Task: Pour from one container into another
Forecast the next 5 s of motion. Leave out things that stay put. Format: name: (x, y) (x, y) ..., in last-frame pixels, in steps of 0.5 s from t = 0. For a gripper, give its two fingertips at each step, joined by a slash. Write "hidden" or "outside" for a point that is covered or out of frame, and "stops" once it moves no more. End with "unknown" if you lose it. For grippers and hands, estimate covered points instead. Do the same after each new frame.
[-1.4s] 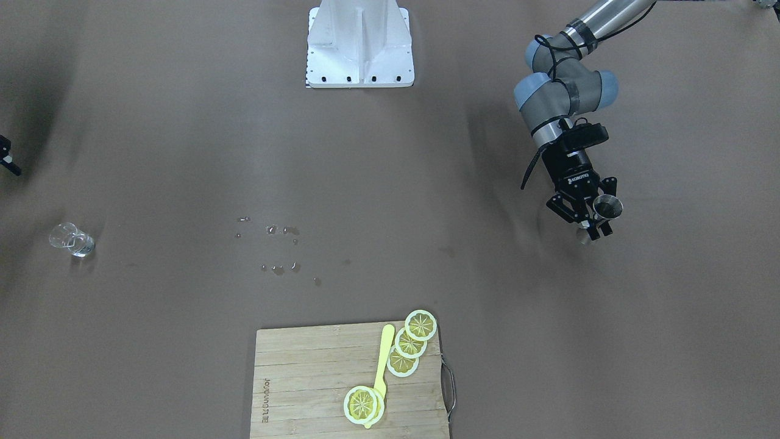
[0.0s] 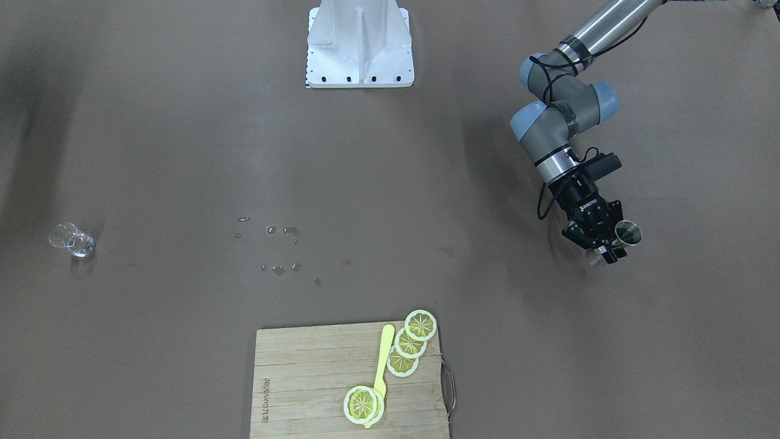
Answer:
steel jigger: (614, 243) (606, 241) (602, 241) stops
robot's left gripper: (620, 257)/(613, 262) (613, 254)/(605, 259) (614, 252)/(602, 260) (621, 241)/(589, 260) (630, 236)/(596, 256) (649, 225)/(614, 245) (658, 216)/(616, 236) (679, 206)/(623, 224) (636, 209)/(578, 212) (606, 213)/(552, 201) (675, 234)/(619, 213)

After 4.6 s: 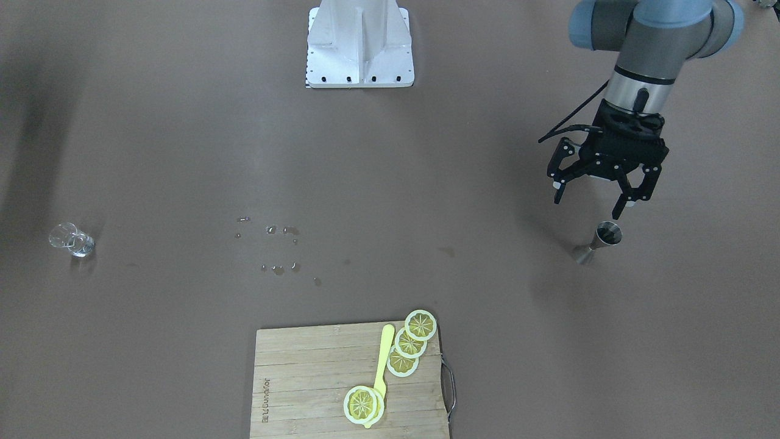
robot's left gripper: (612, 217)/(559, 203) (698, 232)/(642, 211) outside/(744, 197) outside/(779, 190) outside outside outside outside outside stops

